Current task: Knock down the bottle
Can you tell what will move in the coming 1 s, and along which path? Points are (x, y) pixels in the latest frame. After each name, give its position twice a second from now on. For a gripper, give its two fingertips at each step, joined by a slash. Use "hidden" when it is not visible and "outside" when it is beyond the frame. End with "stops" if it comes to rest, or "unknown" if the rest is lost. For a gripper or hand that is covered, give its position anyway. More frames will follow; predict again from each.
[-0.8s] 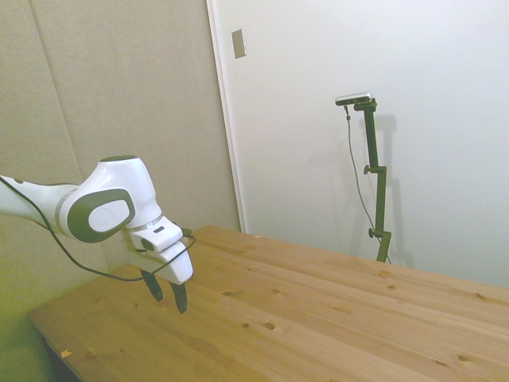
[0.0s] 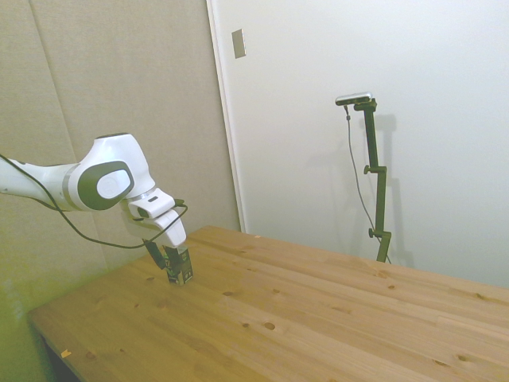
gripper: (178, 271)/(162, 265) (176, 254)/(169, 250) (169, 239)/(169, 238)

